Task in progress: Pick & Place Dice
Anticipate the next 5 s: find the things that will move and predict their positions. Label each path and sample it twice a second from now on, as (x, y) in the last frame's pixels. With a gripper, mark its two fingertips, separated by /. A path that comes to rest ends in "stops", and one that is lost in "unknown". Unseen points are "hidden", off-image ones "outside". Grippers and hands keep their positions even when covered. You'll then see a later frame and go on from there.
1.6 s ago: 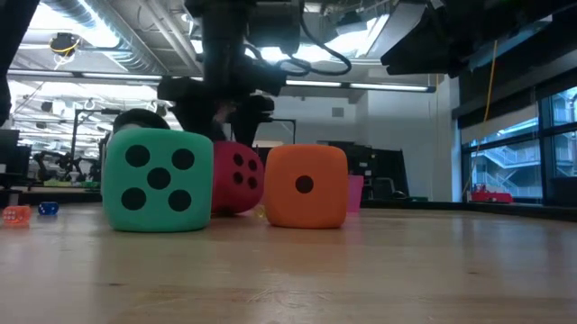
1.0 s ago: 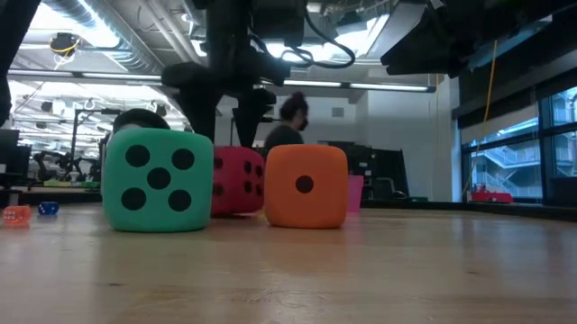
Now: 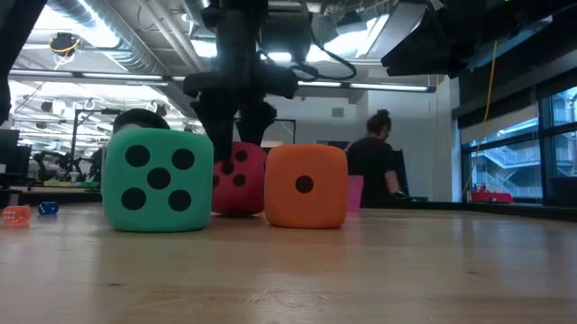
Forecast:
large pink foam die: (234, 179) (235, 179) (237, 178) (238, 177) (242, 171) (252, 141) (260, 119) (262, 132) (264, 144) (267, 157) (269, 161)
robot's left gripper: (246, 167)/(221, 163) (242, 168)/(223, 161) (238, 166)/(228, 161) (241, 157)/(238, 155) (241, 153)/(239, 152) (241, 123)/(239, 121) (254, 95)/(255, 95) (259, 97)/(260, 99) (258, 125)/(259, 127) (267, 136)/(267, 138) (268, 143)/(268, 144)
robot's right gripper: (383, 64)/(388, 73) (383, 64)/(387, 74) (383, 64)/(387, 74) (383, 65)/(388, 75) (383, 65)/(388, 75) (383, 65)/(388, 75) (380, 65)/(386, 75) (380, 65)/(385, 75) (380, 65)/(386, 75) (384, 73)/(389, 82) (385, 75)/(390, 84)

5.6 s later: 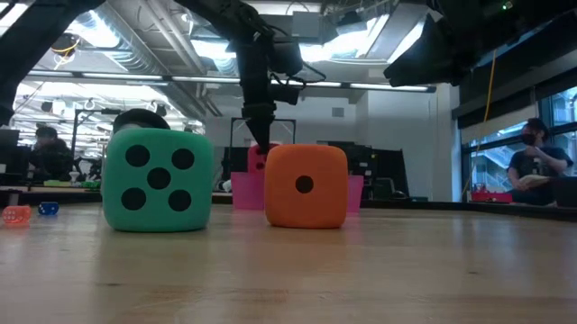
large pink foam die: (267, 166) (265, 179) stops
robot's left gripper: (266, 146)/(266, 147) (265, 160)/(264, 162) (265, 159)/(264, 162) (265, 158)/(264, 163) (278, 132)/(278, 135) (266, 115)/(267, 115) (270, 51)/(270, 37) (249, 11)/outside (195, 72)/(189, 52) (191, 105)/(188, 84) (205, 95)/(197, 73)
robot's right gripper: (385, 76)/(390, 85) (386, 77)/(391, 86) (386, 77)/(390, 86) (385, 84)/(390, 92) (383, 94)/(389, 100) (381, 89)/(386, 96) (373, 70)/(376, 80) (366, 48)/(366, 63) (357, 30)/(357, 50) stops

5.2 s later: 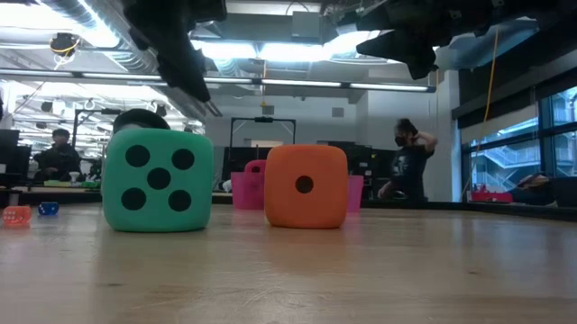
robot's left gripper: (202, 96)/(191, 70) (193, 103)/(180, 51) (174, 107)/(168, 50) (169, 139)/(168, 93) (177, 154)/(174, 112) (166, 172)/(163, 135) (160, 175)/(134, 148) (159, 185)/(125, 164) (146, 197)/(113, 172) (160, 165)/(143, 137) (169, 144)/(162, 126)
robot's right gripper: (357, 27)/(357, 49) (357, 27)/(357, 49) (358, 33)/(358, 54) (359, 34)/(358, 54) (360, 41)/(360, 59) (362, 47)/(361, 65) (363, 49)/(362, 67) stops

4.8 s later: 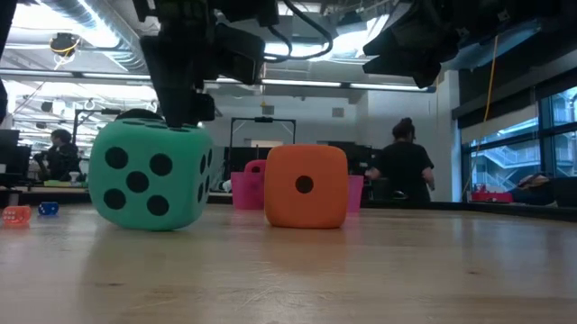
large green foam die: (151, 174) (150, 172) (150, 171) (174, 148) (231, 115) (269, 108) (307, 113) (309, 138) (307, 151) hidden hidden
robot's left gripper: (171, 149)/(161, 126) (169, 141)/(162, 126) (168, 135)/(165, 130) (188, 109)/(186, 105) (238, 81)/(237, 80) (273, 78)/(273, 78) (309, 85)/(309, 85) (312, 116)/(312, 116) (312, 129)/(312, 129) (311, 143)/(311, 143) (309, 157)/(309, 157)
robot's right gripper: (364, 52)/(363, 70) (364, 53)/(364, 70) (364, 53)/(364, 71) (365, 54)/(364, 71) (365, 55)/(364, 72) (364, 58)/(366, 74) (367, 66)/(369, 81) (371, 66)/(370, 83) (371, 67)/(370, 83) (372, 71)/(372, 86) (372, 73)/(372, 87)

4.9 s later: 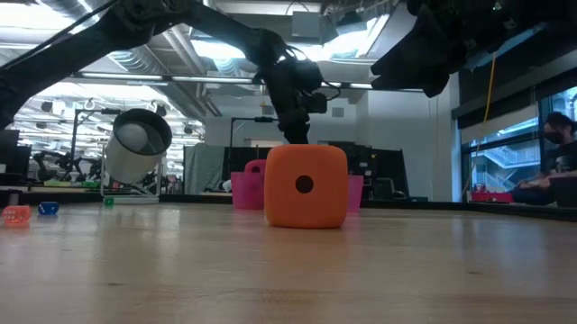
robot's left gripper: (310, 155)/(310, 155) (306, 158)/(306, 159) (306, 156)/(307, 157) (313, 134)/(315, 134) (316, 140)/(318, 141) (311, 159)/(312, 160) (309, 168)/(309, 168) (301, 175)/(301, 175) (301, 175)/(301, 175) (301, 154)/(301, 154) (287, 87)/(289, 70)

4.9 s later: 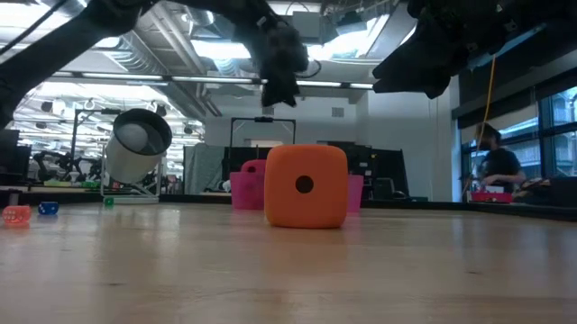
robot's left gripper: (296, 101)/(298, 90) outside (314, 69)/(313, 63) outside outside (267, 49)/(266, 41) (272, 61)/(271, 55) (274, 70)/(273, 56) (282, 76)/(280, 47) (288, 61)/(282, 35) (288, 33)/(264, 6)
robot's right gripper: (374, 76)/(373, 90) (373, 74)/(373, 89) (371, 69)/(371, 85) (368, 62)/(368, 79) (367, 61)/(367, 77) (362, 59)/(366, 75) (360, 55)/(364, 70) (360, 55)/(364, 70) (360, 55)/(364, 70) (361, 55)/(364, 70) (362, 60)/(365, 74)

